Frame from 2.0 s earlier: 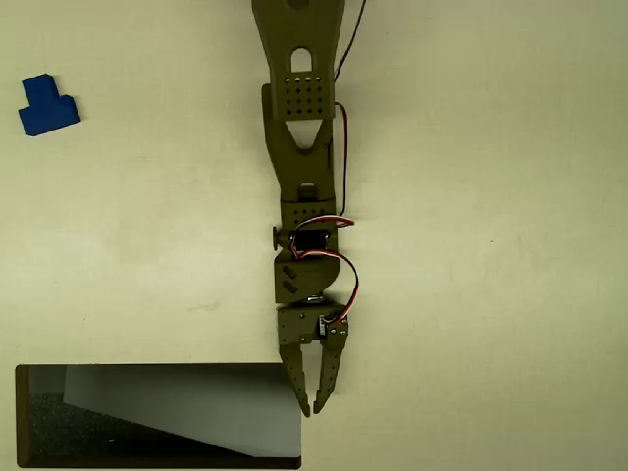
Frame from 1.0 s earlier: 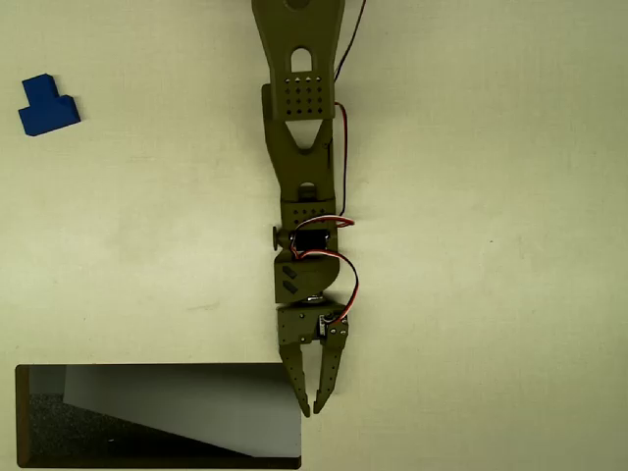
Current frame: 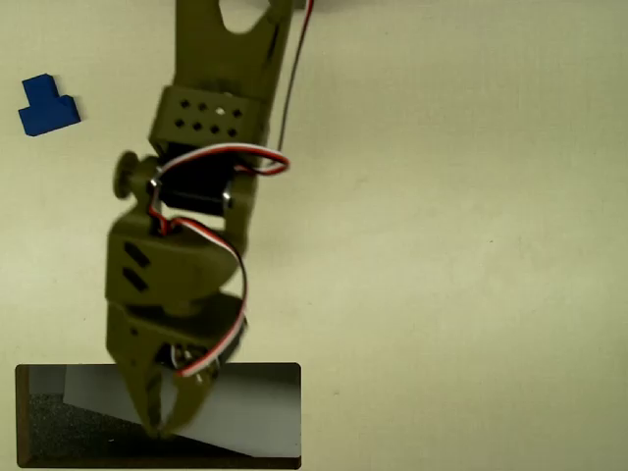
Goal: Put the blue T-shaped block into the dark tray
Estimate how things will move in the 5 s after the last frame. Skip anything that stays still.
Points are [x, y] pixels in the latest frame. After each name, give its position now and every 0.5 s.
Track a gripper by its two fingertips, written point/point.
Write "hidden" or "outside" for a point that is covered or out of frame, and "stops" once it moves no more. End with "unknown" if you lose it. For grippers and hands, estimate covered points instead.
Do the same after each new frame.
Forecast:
blue T-shaped block: [48, 106] [48, 106] [52, 113] [63, 129] [127, 230] [144, 258] [181, 292] [211, 313] [216, 316] [216, 318] [215, 330]
robot gripper: [153, 438]/[164, 436] [45, 95]/[56, 97] [18, 36]/[29, 38] [28, 90]/[39, 91] [95, 197]/[104, 196] [103, 231]/[112, 232] [123, 280]/[132, 280] [154, 306]/[162, 306] [190, 281]/[200, 281] [219, 258]/[229, 258] [210, 291]/[219, 292]

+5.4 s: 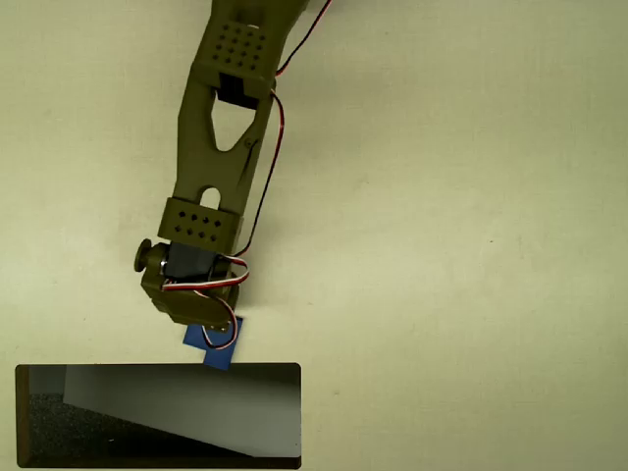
robot gripper: [202, 318]/[212, 319] [187, 384]/[196, 384] [184, 435]/[193, 434] [233, 424]/[242, 422] [277, 415]/[286, 412] stops

